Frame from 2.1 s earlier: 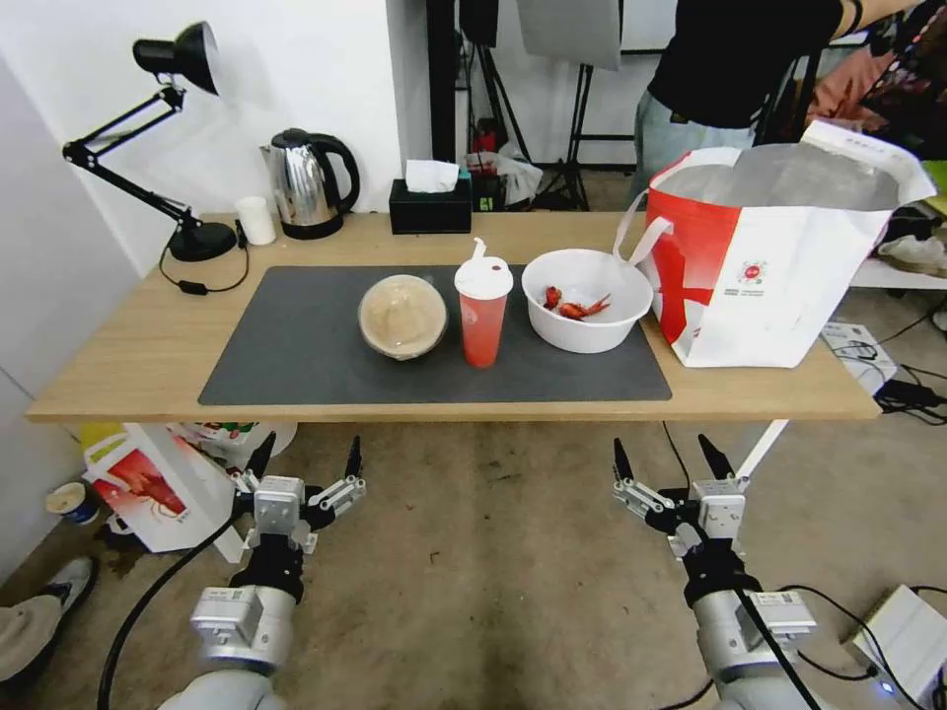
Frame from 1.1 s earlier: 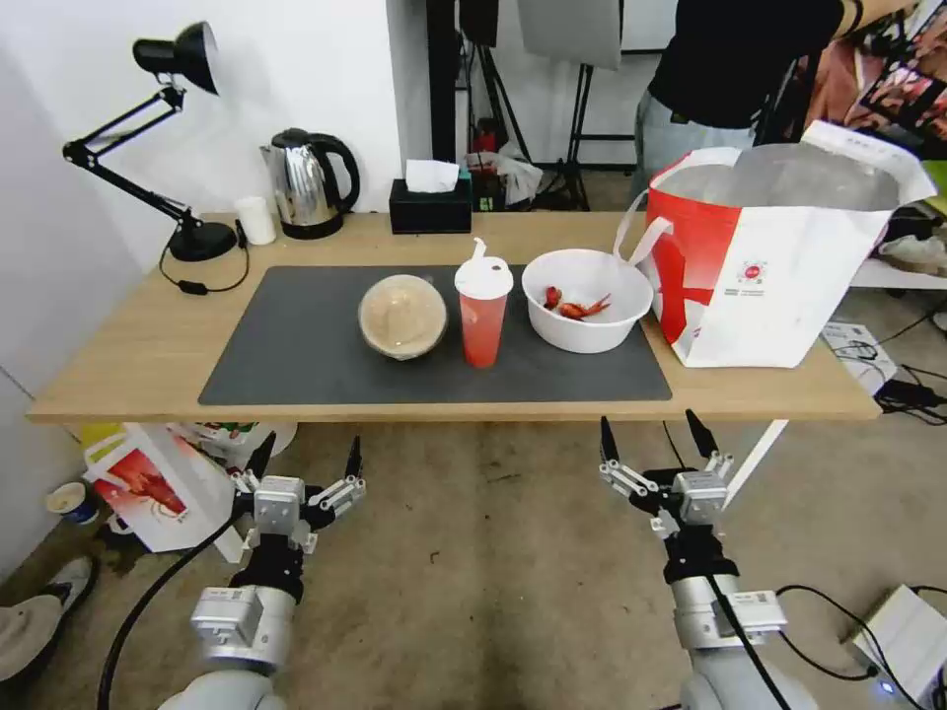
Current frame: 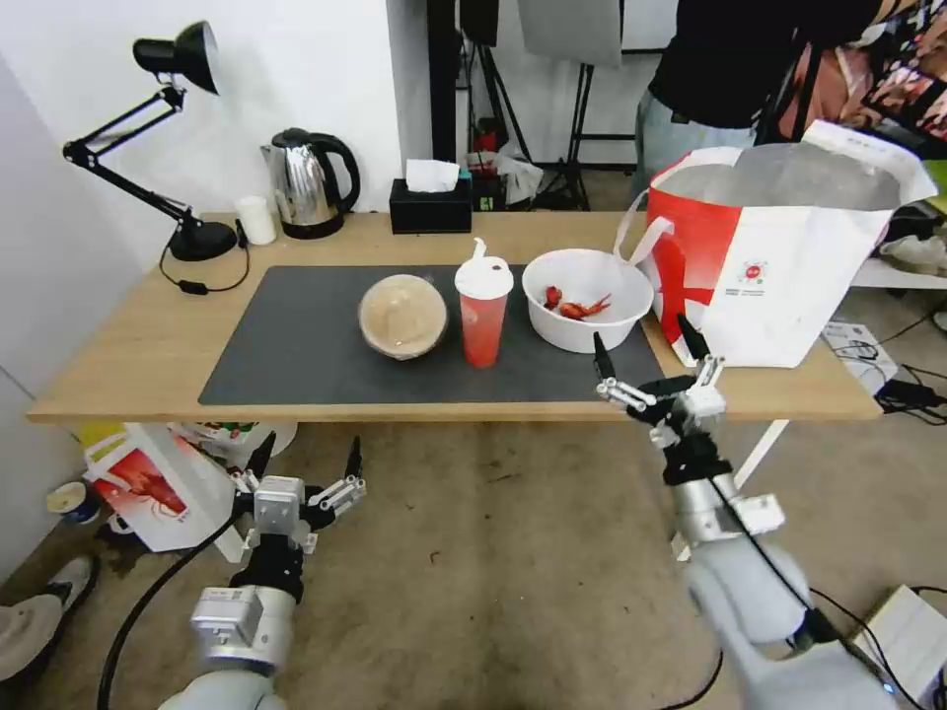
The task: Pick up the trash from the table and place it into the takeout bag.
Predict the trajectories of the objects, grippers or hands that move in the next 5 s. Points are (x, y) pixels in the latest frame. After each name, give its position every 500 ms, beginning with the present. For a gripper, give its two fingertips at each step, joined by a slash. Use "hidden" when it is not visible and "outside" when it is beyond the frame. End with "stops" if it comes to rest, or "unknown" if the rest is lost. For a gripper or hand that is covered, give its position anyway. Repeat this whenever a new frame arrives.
white plastic bowl with food scraps: (586, 300) (586, 300) (586, 300) (586, 300) (586, 300) (586, 300) (586, 300) (586, 300) (586, 296) (585, 288) (583, 278)
robot's right gripper: (678, 314)/(598, 333) (669, 284)/(597, 316) (640, 233)/(578, 283) (616, 234)/(576, 290) (633, 257)/(593, 297) (628, 264)/(590, 298) (605, 275)/(570, 310) (589, 299)/(556, 332) (581, 312)/(549, 345) (580, 318)/(550, 349) (570, 326)/(555, 340)

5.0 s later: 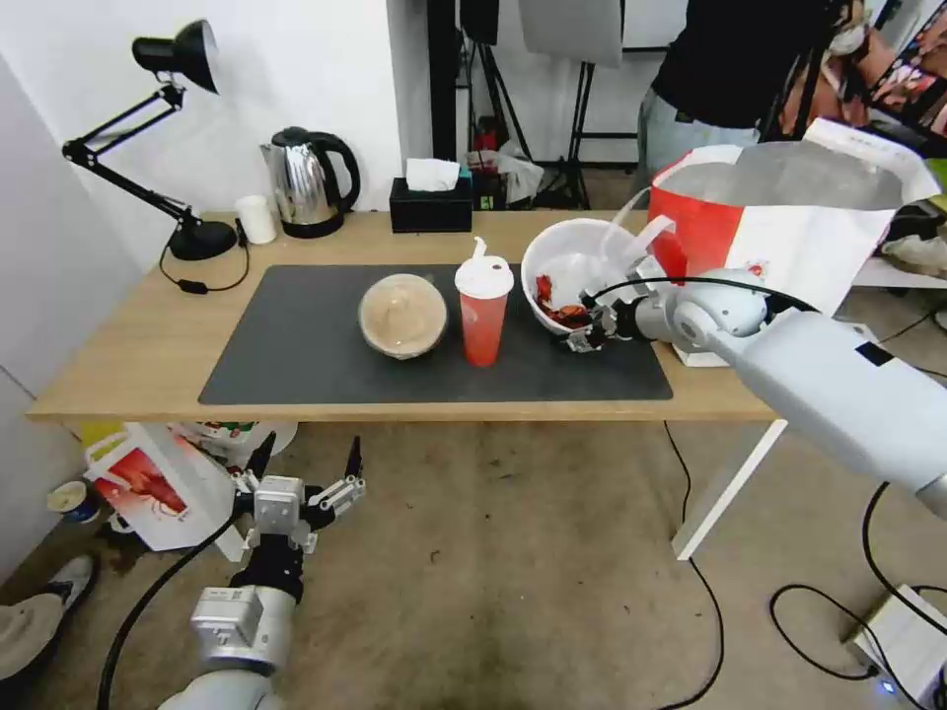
white plastic bowl with food scraps: (583, 278) (592, 283) (599, 284) (588, 265) (576, 245) (566, 206) (567, 143) (602, 62) (636, 25) (701, 56) (735, 121)
robot's right gripper: (570, 326)/(555, 340) (561, 326)/(561, 326) (564, 319)/(564, 320) (560, 304)/(559, 304) (533, 275)/(533, 275) (518, 230)/(518, 230) (518, 178)/(518, 178) (535, 111)/(535, 111) (573, 51)/(573, 51) (646, 82)/(645, 82) (681, 141)/(681, 141)

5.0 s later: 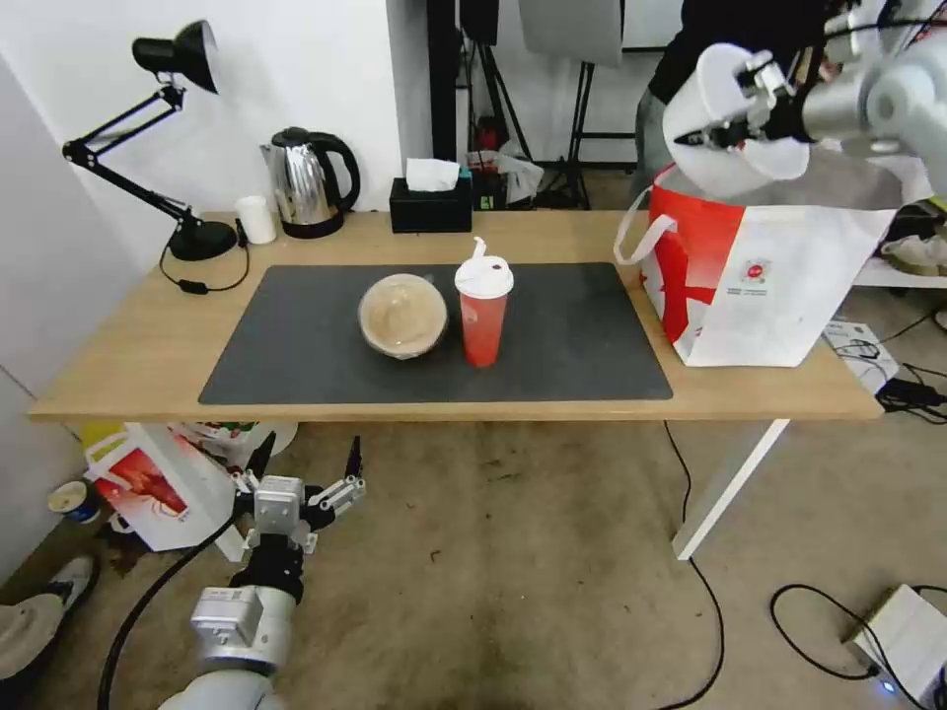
white plastic bowl with food scraps: (735, 121) (756, 154) (752, 180) (728, 214) (722, 225) stops
robot's right gripper: (681, 141)/(681, 141) (703, 172)/(703, 172) (706, 189)/(706, 189) (709, 175)/(688, 181) (732, 161)/(683, 178) (742, 81)/(688, 100) outside (760, 62)/(662, 90) (753, 255)/(654, 275) (702, 382)/(613, 395) (685, 437)/(602, 449)

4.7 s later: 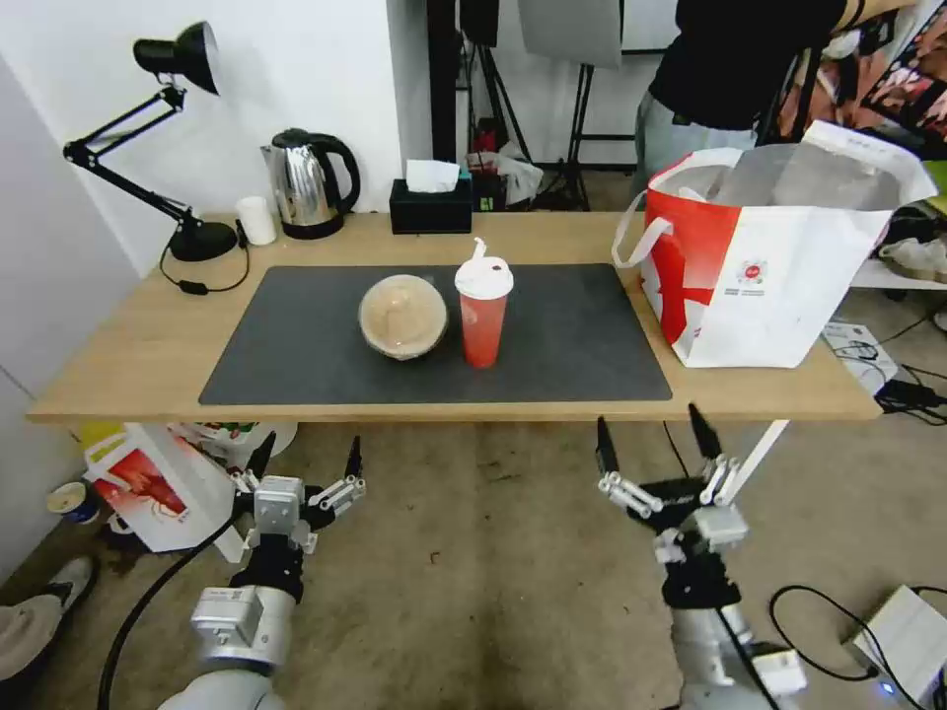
robot's right gripper: (687, 411)/(601, 424) (673, 442)/(592, 455) (664, 441)/(584, 454) (667, 427)/(586, 441) (666, 422)/(585, 436) (644, 350)/(564, 368) (605, 306)/(536, 328) (554, 306)/(495, 332) (536, 317)/(480, 342) stops

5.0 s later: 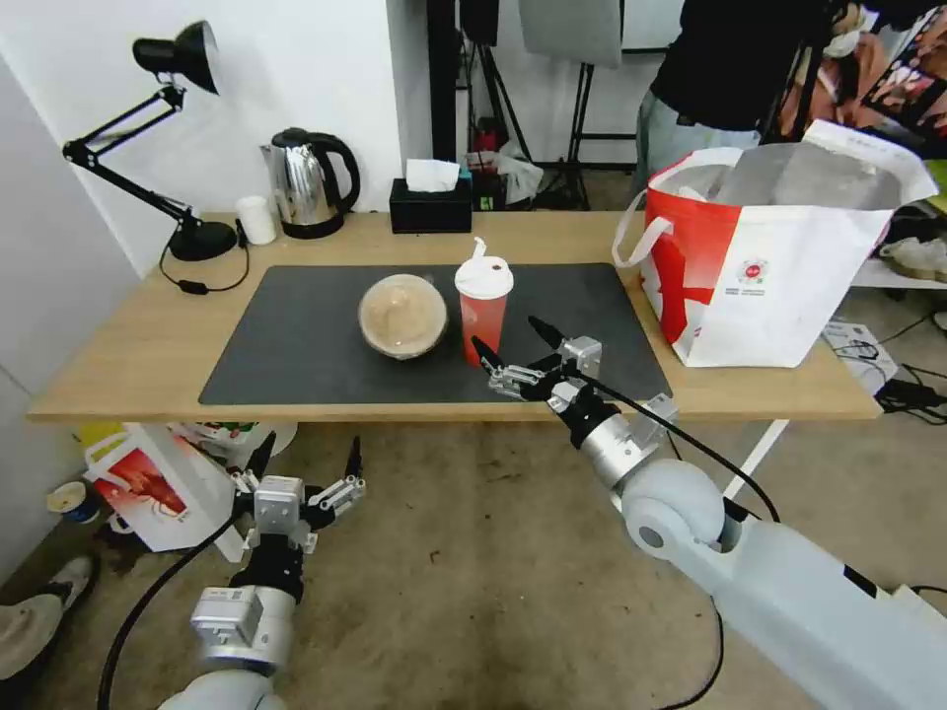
red drink cup with white lid: (482, 309) (482, 309) (482, 309) (482, 309) (482, 309) (483, 308) (484, 306) (485, 302) (494, 284) (519, 211) (603, 156)
robot's right gripper: (530, 318)/(476, 337) (539, 313)/(485, 329) (534, 301)/(483, 316) (529, 303)/(479, 317) (520, 303)/(471, 316) (510, 297)/(462, 311) (502, 299)/(455, 311) (492, 293)/(467, 299) (490, 283)/(482, 285) (506, 215)/(504, 215) (605, 45)/(603, 45)

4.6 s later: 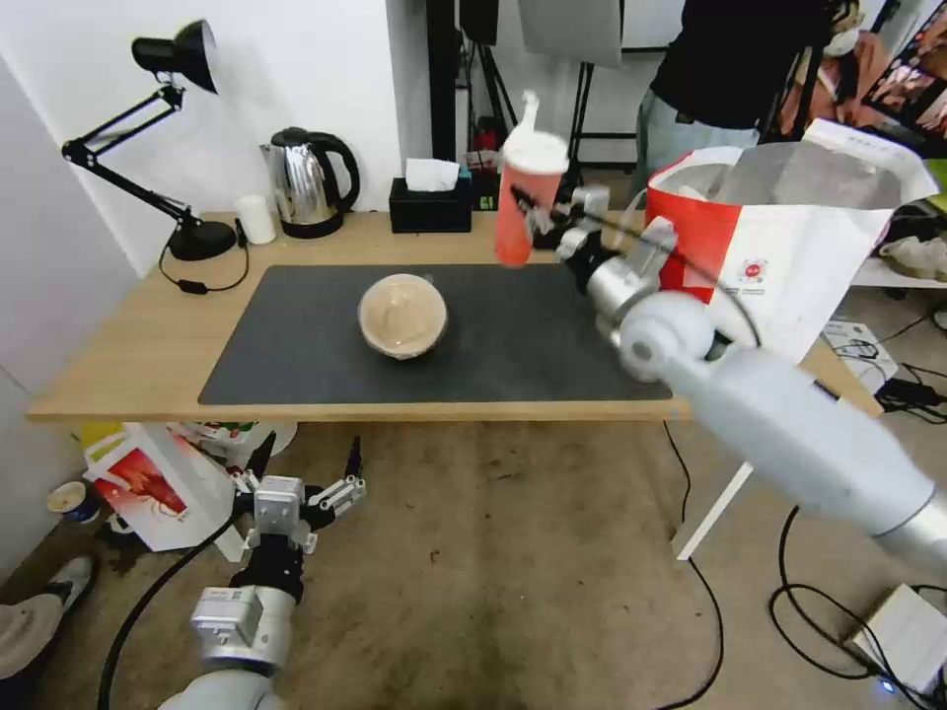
red drink cup with white lid: (525, 194) (623, 147) (720, 100) (797, 70) (793, 108) (776, 139) (760, 166) (746, 186) (732, 197) (715, 204) hidden
robot's right gripper: (512, 201)/(509, 202) (627, 30)/(624, 30) (743, 10)/(741, 10) (792, 67)/(789, 67) (786, 102)/(784, 102) (770, 137)/(768, 137) (754, 159)/(753, 159) (751, 175)/(728, 178) (771, 176)/(715, 184) (788, 168)/(724, 182) (826, 133)/(754, 152)

